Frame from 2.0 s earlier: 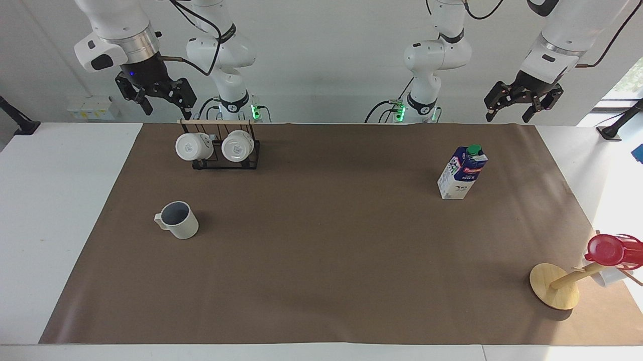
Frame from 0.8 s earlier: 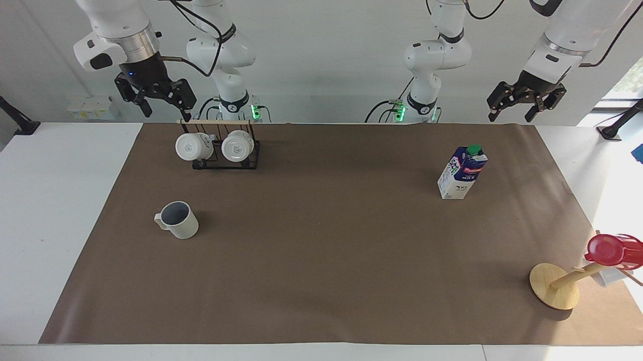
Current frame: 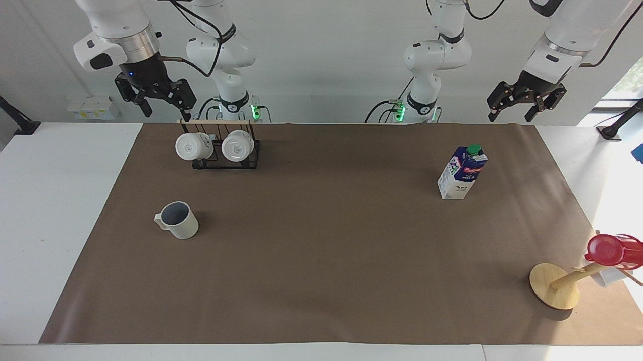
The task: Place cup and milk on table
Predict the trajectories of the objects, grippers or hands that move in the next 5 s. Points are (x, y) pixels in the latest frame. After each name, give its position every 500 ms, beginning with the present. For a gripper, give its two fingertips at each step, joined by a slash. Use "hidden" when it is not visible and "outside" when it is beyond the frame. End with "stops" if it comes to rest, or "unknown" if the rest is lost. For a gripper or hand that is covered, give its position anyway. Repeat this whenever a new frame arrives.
robot's right gripper: (150, 114)/(187, 119) (150, 114)/(187, 119) (150, 114)/(187, 119) (150, 114)/(187, 119) (150, 114)/(187, 119) (150, 114)/(187, 119) (150, 114)/(187, 119) (151, 113)/(187, 118) (141, 116)/(177, 121) (135, 137)/(172, 141) (145, 173)/(179, 175)

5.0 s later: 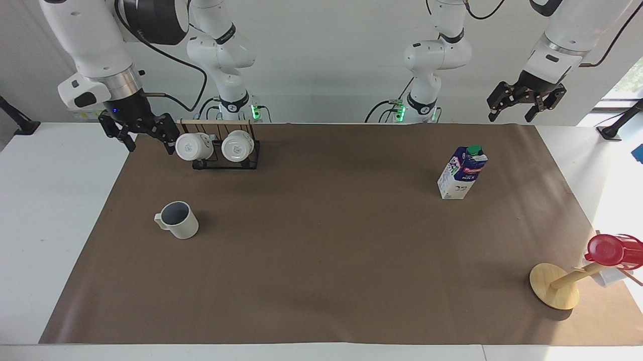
white mug with dark interior: (178, 220) (178, 220) (178, 220) (178, 220) (178, 220) (181, 218) (215, 208) (260, 197) (298, 189) (325, 190) (327, 190)
robot's right gripper: (145, 173)/(179, 175) (160, 202)/(191, 204) (170, 209)/(200, 210) (175, 217)/(203, 217) (183, 221)/(197, 221) (193, 218)/(194, 218) (230, 205)/(231, 205) (283, 194)/(284, 195) (325, 184)/(326, 184) (337, 192)/(338, 192) (340, 191)/(341, 191)

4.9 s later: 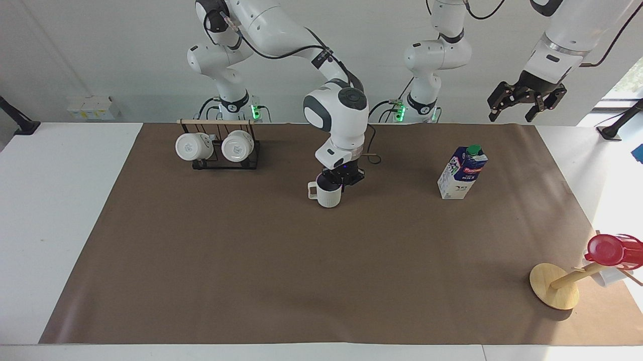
blue and white milk carton: (461, 172) (461, 172) (461, 172) (461, 172) (461, 172) (461, 172) (461, 172) (460, 173) (458, 175) (412, 175) (380, 177)
robot's left gripper: (494, 119)/(528, 119) (494, 118)/(528, 118) (484, 127)/(516, 127) (469, 148)/(499, 147) (464, 155)/(493, 155) (460, 159)/(488, 159) (460, 161)/(479, 162) (463, 162)/(477, 162) (456, 164)/(470, 164) (409, 163)/(423, 162) (378, 163)/(391, 163)
robot's right gripper: (340, 191)/(341, 191) (338, 191)/(342, 191) (332, 189)/(353, 191) (301, 177)/(332, 182) (216, 148)/(249, 157) (176, 134)/(211, 142) (167, 122)/(203, 128) (167, 120)/(203, 125) stops

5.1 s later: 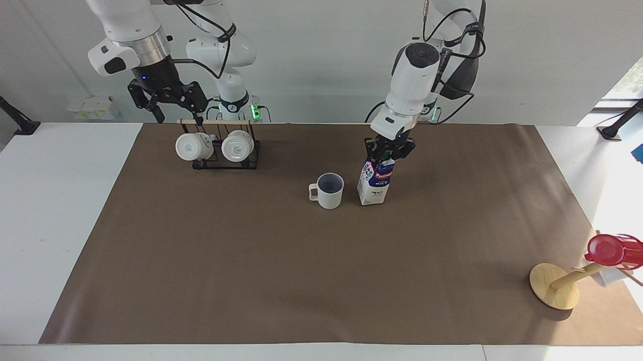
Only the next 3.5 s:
robot's left gripper: (375, 166)/(388, 165) (373, 170)/(387, 169) (367, 165)/(395, 165) (410, 147)/(442, 147) (468, 131)/(502, 132) (466, 128)/(500, 130) (466, 129)/(501, 130) (471, 129)/(505, 130)

